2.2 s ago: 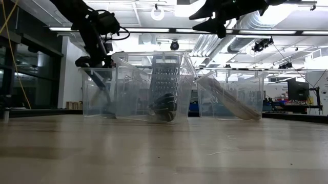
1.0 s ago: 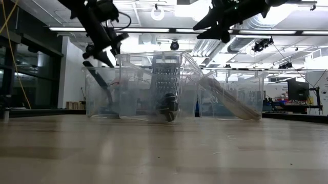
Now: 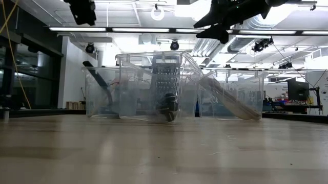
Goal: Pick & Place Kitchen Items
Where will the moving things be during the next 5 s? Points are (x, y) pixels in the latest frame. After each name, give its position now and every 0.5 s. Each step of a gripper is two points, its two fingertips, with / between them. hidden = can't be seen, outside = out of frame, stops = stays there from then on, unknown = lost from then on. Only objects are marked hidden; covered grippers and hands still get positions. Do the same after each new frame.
robot's left gripper: (97, 20)/(96, 20) (70, 7)/(70, 7) (71, 8)/(71, 7) (74, 14)/(74, 14) (71, 15)/(70, 14) (72, 14)/(72, 14) (69, 16)/(69, 16) (75, 12)/(75, 12) (78, 15)/(78, 15) (2, 10)/(2, 10) outside
robot's right gripper: (194, 27)/(196, 36) (200, 26)/(198, 36) (221, 21)/(215, 34) (246, 18)/(239, 35) (253, 13)/(247, 32) (251, 7)/(245, 27) (253, 11)/(247, 30) (254, 11)/(248, 30) (262, 18)/(252, 37) (262, 37)/(256, 53) (262, 39)/(255, 54)

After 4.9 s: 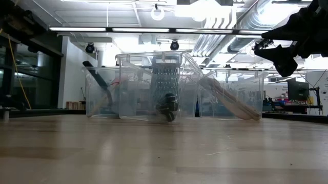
round dark lid: hidden hidden hidden hidden hidden hidden hidden (55, 7) (84, 14) (117, 25) (126, 42)
robot's left gripper: outside outside outside outside outside outside outside outside outside (127, 16)/(131, 14) (135, 26)/(138, 24)

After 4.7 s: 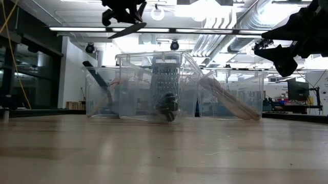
round dark lid: (127, 30) (125, 50) (121, 70) (120, 77) (115, 80) (110, 83) (107, 85) (107, 85) (107, 85) (105, 85) (103, 85)
clear plastic bin: (113, 92) (113, 92) (113, 92) (112, 92) (109, 92) (105, 92) (103, 91) (103, 91) (103, 91) (100, 91) (97, 91)
clear plastic bin: (158, 86) (158, 86) (158, 86) (158, 86) (156, 86) (154, 86) (152, 86) stops
black-handled utensil: (103, 88) (103, 88) (103, 88) (102, 88) (98, 87) (93, 86) (91, 86) (91, 86) (91, 86) (89, 87) (86, 89)
red spatula with wooden handle: (104, 98) (104, 98) (104, 98) (103, 98) (98, 96) (94, 94) (91, 93) (91, 93) (91, 94) (89, 94) (87, 94)
robot's left gripper: (138, 16)/(141, 15) (132, 32)/(135, 31) (123, 50)/(126, 48) (124, 58)/(127, 56) (125, 65)/(128, 63) (121, 69)/(124, 69) (119, 75)/(123, 75) (119, 74)/(128, 73) (121, 63)/(126, 62) (123, 70)/(123, 70) (112, 78)/(112, 78)

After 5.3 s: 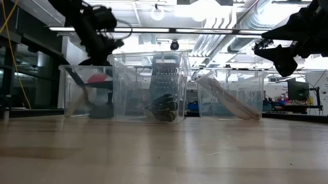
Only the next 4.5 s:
robot's left gripper: (113, 75)/(113, 75) (136, 44)/(136, 44) (157, 8)/(157, 8) outside (115, 6)/(115, 6) (92, 15)/(92, 15) (87, 28)/(87, 28) (82, 38)/(82, 38) (81, 32)/(81, 32) (81, 36)/(81, 36)

